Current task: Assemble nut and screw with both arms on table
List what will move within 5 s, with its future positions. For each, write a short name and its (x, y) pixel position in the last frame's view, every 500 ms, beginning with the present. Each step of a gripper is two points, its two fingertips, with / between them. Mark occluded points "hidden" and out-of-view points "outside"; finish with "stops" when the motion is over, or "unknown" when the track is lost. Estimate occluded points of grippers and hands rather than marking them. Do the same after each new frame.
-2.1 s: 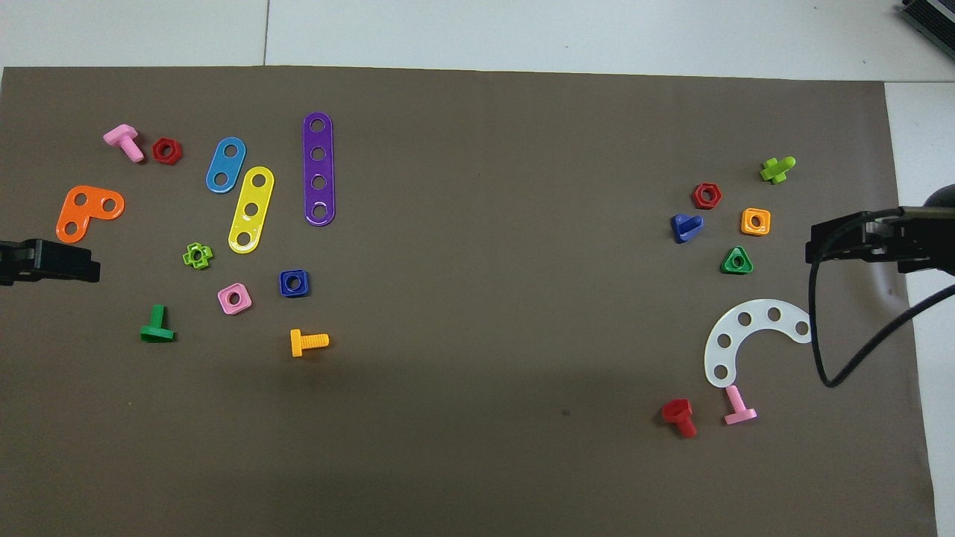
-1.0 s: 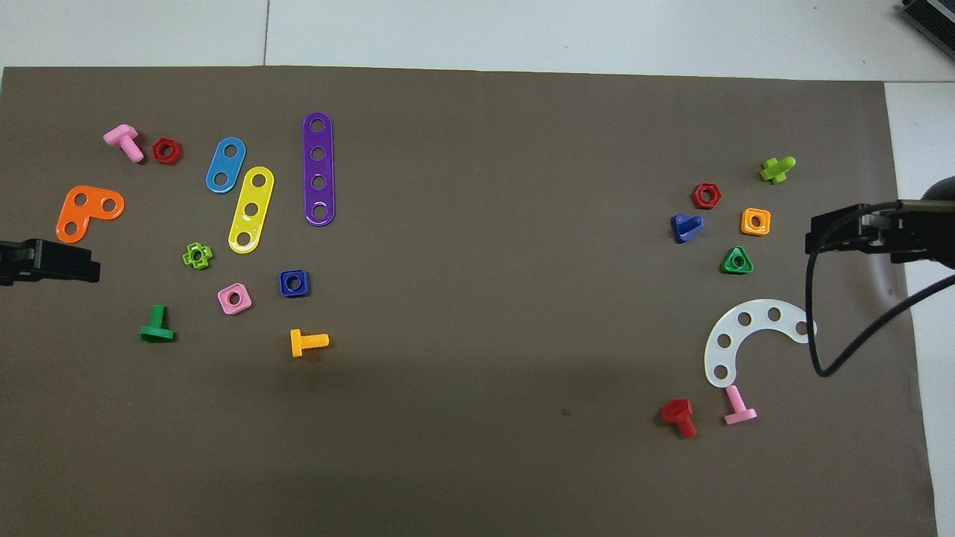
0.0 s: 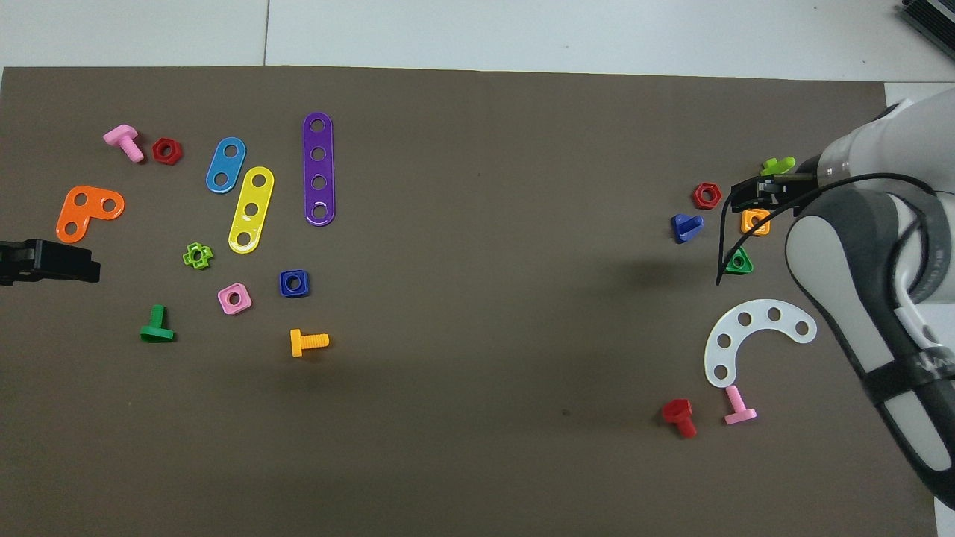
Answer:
blue triangular-head screw: (686, 227) (686, 227) (686, 227) (687, 226) (676, 224) (628, 227) (521, 264) hidden hidden hidden (466, 274)
robot's left gripper: (92, 268)/(11, 272) (92, 268)/(11, 272) (92, 268)/(11, 272) (92, 268)/(11, 272) (92, 268)/(11, 272) (92, 268)/(11, 272) (92, 268)/(11, 272) (92, 268)/(11, 272) (92, 268)/(11, 272) (102, 267)/(22, 269) (175, 266)/(102, 266)
robot's right gripper: (793, 209)/(736, 205) (740, 214)/(691, 213) (705, 222)/(665, 225) (707, 222)/(677, 224) (690, 217)/(680, 217) (592, 231)/(582, 229) (514, 261)/(503, 258) (476, 269)/(465, 266) (472, 270)/(462, 268) (496, 265)/(456, 252) (625, 203)/(566, 182)

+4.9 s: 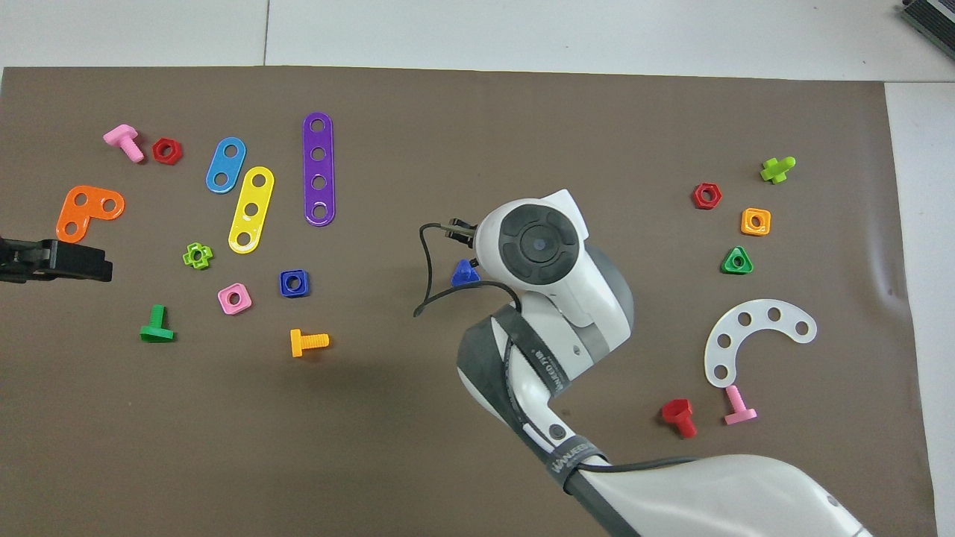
blue square nut: (294, 283) (294, 283) (294, 283) (294, 283) (309, 272) (338, 268) (460, 265) (464, 273) (463, 282) stops
robot's left gripper: (144, 271)/(67, 271) (265, 257)/(207, 261) (310, 271)/(262, 277) (310, 275)/(274, 277) (311, 269)/(286, 271) (419, 265)/(393, 269) (472, 255)/(447, 261) (476, 264)/(451, 269) (475, 275)/(451, 280) (480, 266)/(430, 275) (347, 229)/(287, 237)
robot's right gripper: (592, 213)/(535, 192) (748, 205)/(679, 187) (842, 229)/(765, 214) stops

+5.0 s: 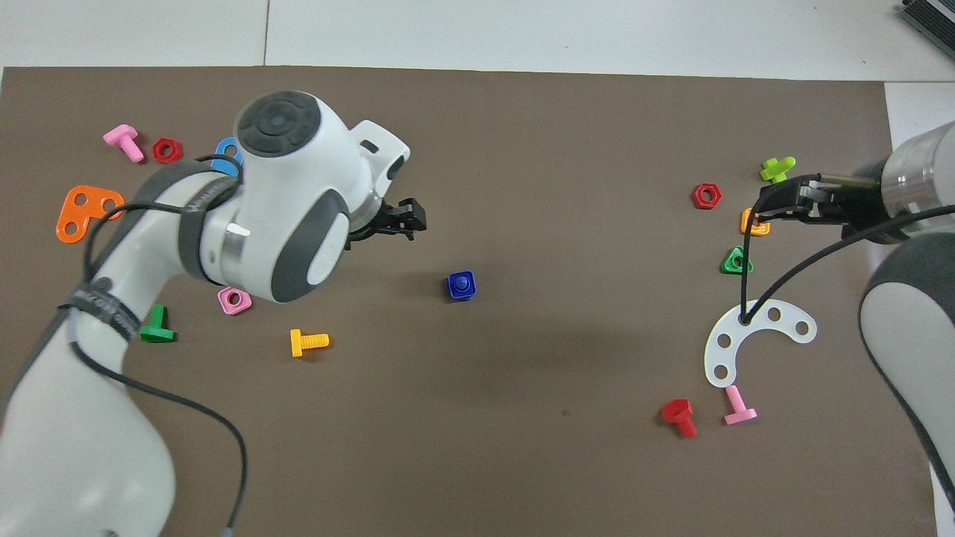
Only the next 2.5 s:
robot's left gripper: (338, 230)/(277, 238) (174, 288)/(103, 294) (122, 277)/(41, 287) (97, 253)/(19, 255) (93, 254)/(11, 256) (89, 255)/(8, 257)

